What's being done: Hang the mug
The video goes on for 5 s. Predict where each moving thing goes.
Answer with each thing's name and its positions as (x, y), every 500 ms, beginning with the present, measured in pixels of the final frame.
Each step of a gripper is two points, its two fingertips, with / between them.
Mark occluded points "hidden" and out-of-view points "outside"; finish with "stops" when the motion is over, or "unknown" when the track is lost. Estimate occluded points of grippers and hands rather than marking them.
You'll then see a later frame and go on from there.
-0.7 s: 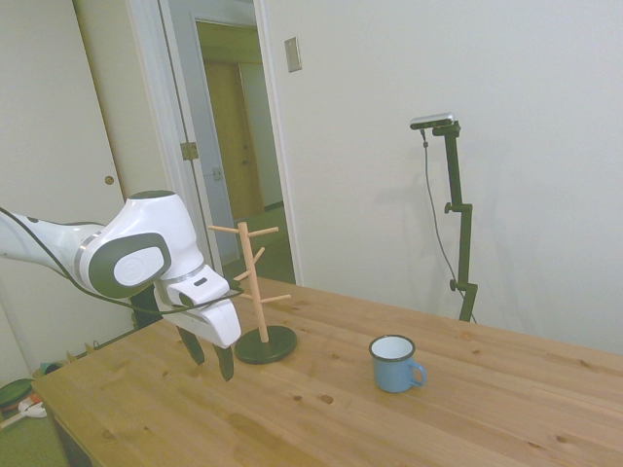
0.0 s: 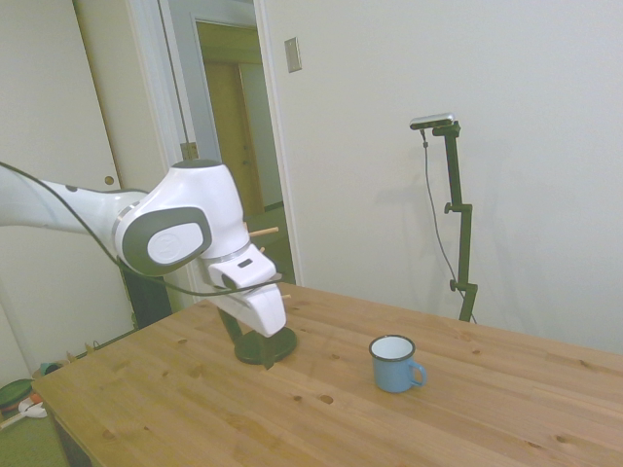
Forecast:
blue enamel mug: (395, 364) (395, 364) (395, 364) (395, 364) (395, 364) (395, 364) (395, 364) (391, 363) (387, 363) (382, 363) (375, 364)
gripper: (270, 362)/(244, 343) (344, 324)/(315, 304) (382, 312)/(353, 295) (392, 323)/(364, 305) (396, 344)/(368, 326) (395, 350)/(368, 334) (389, 357)/(362, 342) (382, 361)/(359, 348) (371, 361)/(357, 354) (365, 365)/(362, 363) (358, 362)/(358, 362)

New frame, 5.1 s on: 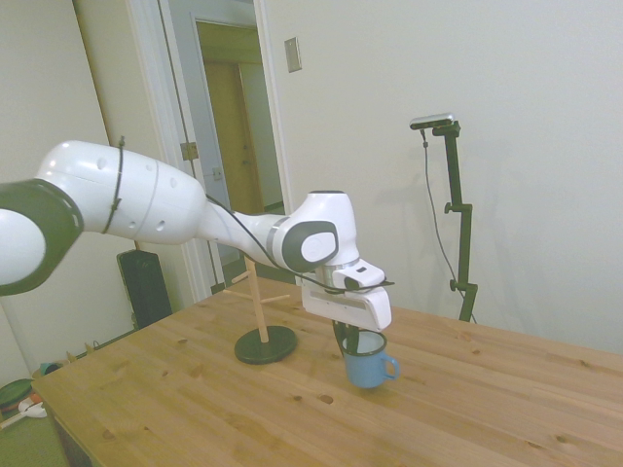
blue enamel mug: (368, 359) (285, 350) (223, 339) (208, 311) (204, 292) (209, 280) (214, 276) (220, 275) (225, 275) (242, 285) (265, 300)
gripper: (351, 358)/(351, 358) (271, 353)/(271, 353) (210, 345)/(210, 345) (192, 318)/(192, 318) (193, 298)/(193, 298) (196, 287)/(196, 287) (202, 283)/(202, 283) (205, 283)/(205, 283) (215, 282)/(215, 282) (214, 281)/(214, 281) (215, 279)/(206, 280)

